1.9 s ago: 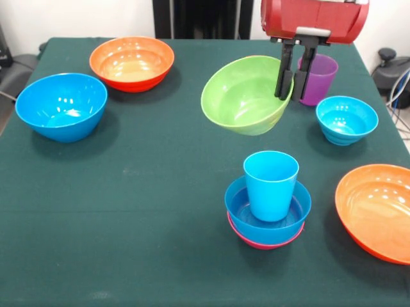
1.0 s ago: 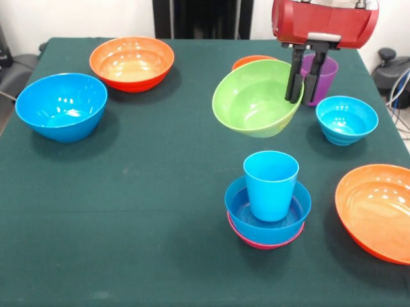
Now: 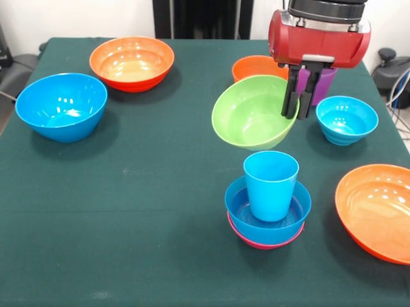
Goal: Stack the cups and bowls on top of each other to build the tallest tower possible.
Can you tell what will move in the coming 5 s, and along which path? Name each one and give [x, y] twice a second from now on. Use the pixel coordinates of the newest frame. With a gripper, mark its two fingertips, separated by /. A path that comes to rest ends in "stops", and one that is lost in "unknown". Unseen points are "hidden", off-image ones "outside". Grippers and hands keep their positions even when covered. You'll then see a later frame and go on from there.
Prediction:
green bowl: [256, 113] [256, 113] [256, 113] [266, 113] [267, 116] [264, 117] [262, 117] [260, 119] [259, 120] [258, 123] [257, 129]
gripper: [298, 118]/[298, 118] [298, 119]/[298, 119] [299, 119]/[299, 119] [309, 118]/[309, 118] [312, 123]/[312, 123] [304, 123]/[304, 123] [303, 123]/[303, 123] [301, 125]/[301, 125] [299, 127]/[299, 127] [299, 129]/[299, 129] [297, 137]/[297, 137]

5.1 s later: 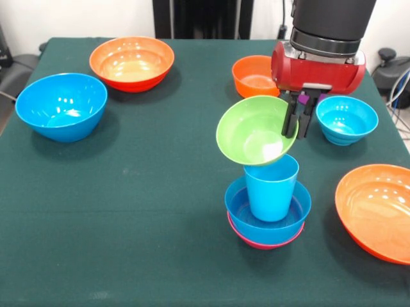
green bowl: [257, 130] [257, 130] [263, 130] [278, 131] [280, 132] [272, 134] [257, 138] [262, 139] [266, 141] [267, 144] [268, 146]
gripper: [297, 138]/[297, 138] [297, 138]/[297, 138] [302, 137]/[302, 137] [319, 138]/[319, 138] [326, 138]/[326, 138] [310, 141]/[310, 141] [298, 146]/[298, 146] [301, 147]/[301, 147] [305, 148]/[305, 148] [308, 152]/[308, 152] [310, 154]/[310, 154]

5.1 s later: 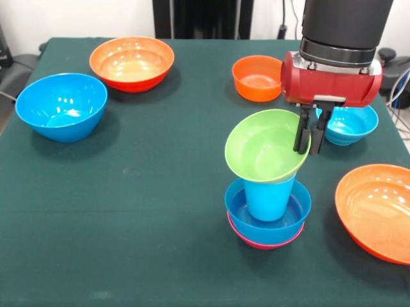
green bowl: [268, 146] [268, 146] [268, 146] [268, 146] [268, 146] [269, 148] [270, 150] [270, 151] [270, 152] [266, 154] [247, 154]
blue cup: [268, 186] [268, 186] [268, 186] [268, 186] [268, 186] [268, 187] [266, 188] [265, 188] [262, 189] [259, 190] [254, 190]
gripper: [310, 154]/[310, 154] [310, 154]/[310, 154] [310, 154]/[310, 154] [310, 154]/[310, 154] [310, 154]/[310, 154] [311, 156]/[311, 156] [313, 157]/[313, 157] [313, 157]/[313, 157] [314, 158]/[314, 158] [312, 161]/[312, 161] [293, 160]/[293, 160]

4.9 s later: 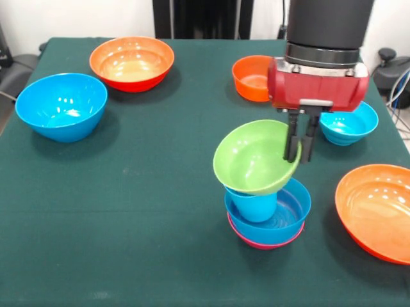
green bowl: [257, 157] [208, 141] [207, 133] [217, 129] [220, 127] [217, 127] [216, 127] [216, 128] [218, 131] [224, 134] [224, 134]
blue cup: [253, 191] [260, 186] stops
gripper: [301, 162]/[301, 162] [243, 144]/[243, 144] [231, 134]/[231, 134] [259, 132]/[259, 132] [262, 130]/[262, 130] [256, 130]/[256, 130] [256, 130]/[256, 130] [256, 131]/[256, 131] [257, 135]/[257, 135] [263, 138]/[263, 138] [263, 138]/[263, 138]

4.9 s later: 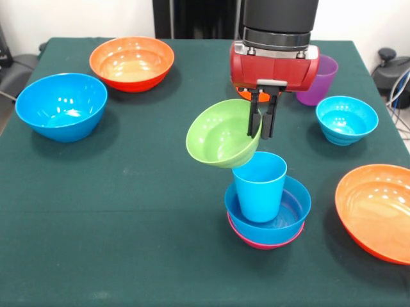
green bowl: [224, 134] [224, 134] [230, 133] [235, 133] [238, 133] [238, 133] [239, 134] [243, 137] [247, 139] [247, 139] [248, 142]
gripper: [263, 138]/[263, 138] [263, 138]/[263, 138] [269, 137]/[269, 137] [275, 137]/[275, 137] [277, 137]/[277, 137] [277, 137]/[277, 137] [277, 137]/[277, 137] [285, 140]/[285, 140] [289, 142]/[289, 142] stops

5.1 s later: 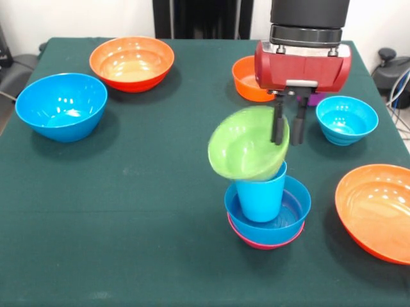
green bowl: [249, 144] [260, 148] [255, 151] stops
gripper: [289, 143]/[289, 143] [316, 151]/[281, 149] [316, 150]/[281, 149] [315, 142]/[280, 140] [331, 68]/[295, 65] outside [312, 17]/[273, 15] [307, 54]/[271, 51] [319, 66]/[284, 64] [323, 67]/[288, 65] [317, 74]/[282, 72]

